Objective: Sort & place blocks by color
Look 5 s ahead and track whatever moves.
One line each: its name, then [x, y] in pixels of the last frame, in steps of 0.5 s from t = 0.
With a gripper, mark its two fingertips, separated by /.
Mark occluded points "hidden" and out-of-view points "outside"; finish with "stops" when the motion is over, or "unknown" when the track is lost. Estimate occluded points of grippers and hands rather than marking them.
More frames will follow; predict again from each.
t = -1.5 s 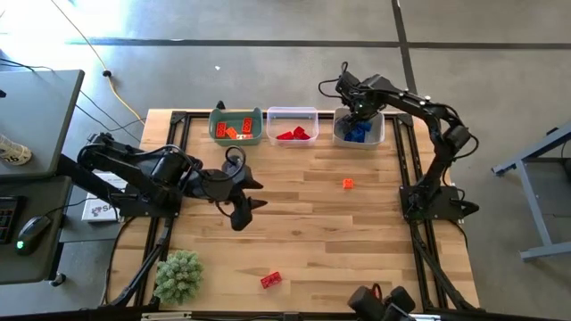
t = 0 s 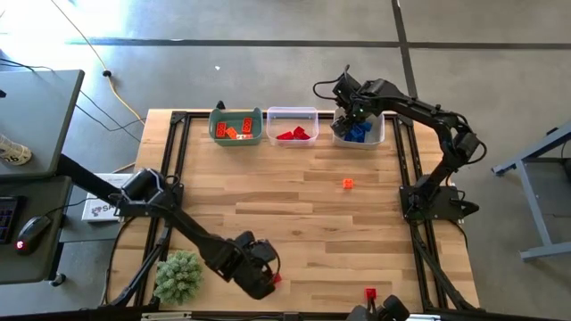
long red brick: [271, 280] [271, 280] [271, 280] [271, 280] [273, 279] [278, 267] hidden hidden [286, 128] [284, 120] [286, 115]
robot's left gripper: [266, 258]/[272, 272] [270, 272]/[275, 287] [270, 271]/[275, 285] [271, 270]/[276, 284] [273, 269]/[278, 282] [276, 265]/[279, 271] [279, 220]/[282, 226] [289, 161]/[291, 168] [288, 130]/[291, 136] [281, 119]/[284, 125] [288, 110]/[291, 117]
robot's right gripper: [344, 127]/[353, 119] [343, 130]/[352, 123] [340, 134]/[349, 126] [340, 135]/[349, 126] [339, 134]/[348, 126] [339, 134]/[347, 126] [338, 134]/[347, 125] [333, 142]/[340, 134] [333, 158]/[342, 151] [334, 184]/[346, 178] [345, 229]/[358, 223]

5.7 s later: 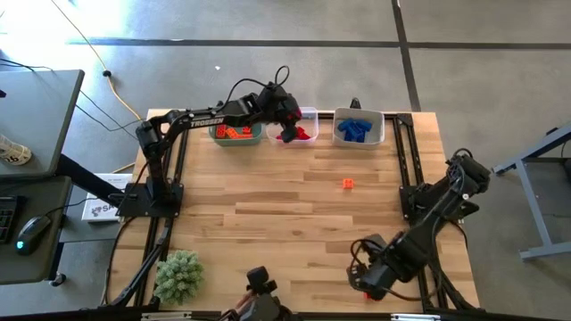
long red brick: [292, 117] hidden hidden [278, 133] stops
robot's left gripper: [297, 111]/[300, 119] [293, 111]/[298, 120] [292, 114]/[297, 124] [294, 115]/[298, 126] [291, 107]/[296, 119] [289, 104]/[294, 116] [287, 99]/[292, 111] stops
robot's right gripper: [365, 278]/[379, 274] [354, 249]/[367, 246] [348, 213]/[362, 212] [343, 188]/[357, 184] [347, 167]/[360, 162] [354, 156]/[366, 150] [368, 160]/[381, 154] [355, 165]/[368, 164] [342, 176]/[354, 174] [343, 184]/[356, 182] [343, 188]/[354, 185]

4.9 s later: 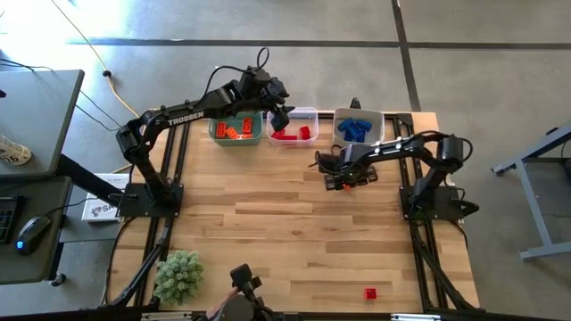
robot's left gripper: [289, 96]/[294, 107] [288, 100]/[293, 111] [281, 120]/[286, 128] [286, 138]/[291, 144] [291, 148]/[296, 154] [291, 149]/[297, 155] [290, 156]/[296, 161] [289, 159]/[294, 165] [291, 162]/[293, 165] [291, 160]/[292, 162] [265, 131]/[267, 133]
robot's right gripper: [343, 187]/[355, 185] [341, 191]/[346, 189] [318, 189]/[324, 186] [305, 170]/[309, 165] [301, 159]/[304, 153] [298, 156]/[301, 150] [294, 160]/[296, 154] [290, 167]/[291, 160] [290, 166]/[292, 159] [290, 167]/[294, 156] [295, 173]/[302, 162]

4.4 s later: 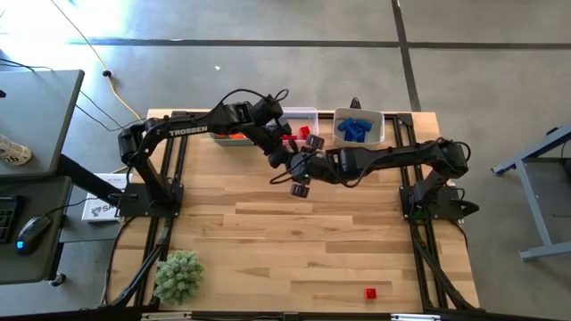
robot's left gripper: [291, 162]/[292, 164] [270, 137]/[272, 140] [245, 112]/[248, 114] [242, 108]/[247, 114] [257, 126]/[263, 132] [271, 152]/[276, 159] [275, 169]/[279, 177] [275, 169]/[280, 176] [276, 168]/[281, 176] [275, 165]/[280, 173] [271, 147]/[275, 155]
robot's right gripper: [290, 167]/[293, 157] [295, 171]/[302, 160] [302, 185]/[310, 175] [315, 208]/[324, 198] [334, 244]/[342, 233] [364, 282]/[365, 267] [373, 301]/[370, 284] [376, 305]/[372, 289] [373, 301]/[370, 286] [368, 297]/[367, 291] [342, 275]/[343, 269]

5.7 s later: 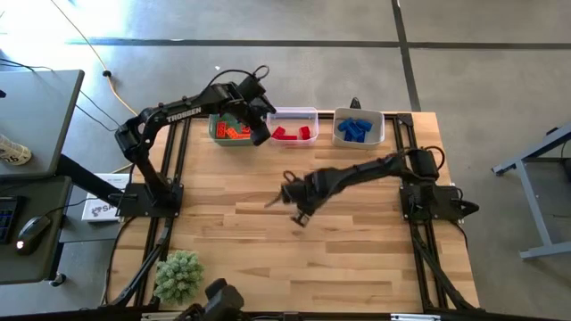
robot's left gripper: [264, 126]/[267, 133] [258, 113]/[262, 120] [249, 105]/[253, 111] [231, 114]/[236, 120] [222, 131]/[226, 138] [212, 147]/[215, 153] [199, 142]/[202, 148] [210, 141]/[212, 147] [219, 147]/[221, 152] stops
robot's right gripper: [307, 209]/[310, 205] [291, 164]/[294, 160] [296, 127]/[299, 123] [295, 122]/[302, 112] [290, 121]/[300, 113] [282, 127]/[292, 121] [274, 134]/[285, 128] [271, 144]/[281, 137] [272, 144]/[282, 136] [304, 125]/[315, 112] [336, 148]/[346, 136]

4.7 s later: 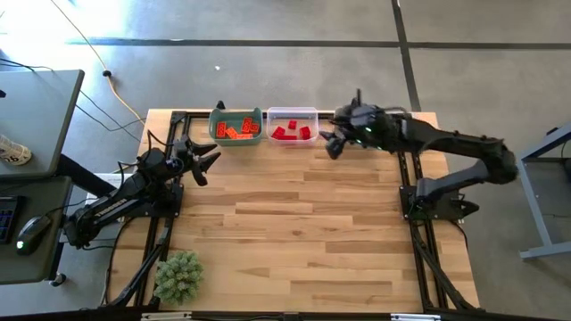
robot's right gripper: [318, 131]/[330, 118] [343, 158]/[351, 148] [350, 172]/[356, 160] [353, 174]/[358, 163] [354, 168]/[360, 159] stops

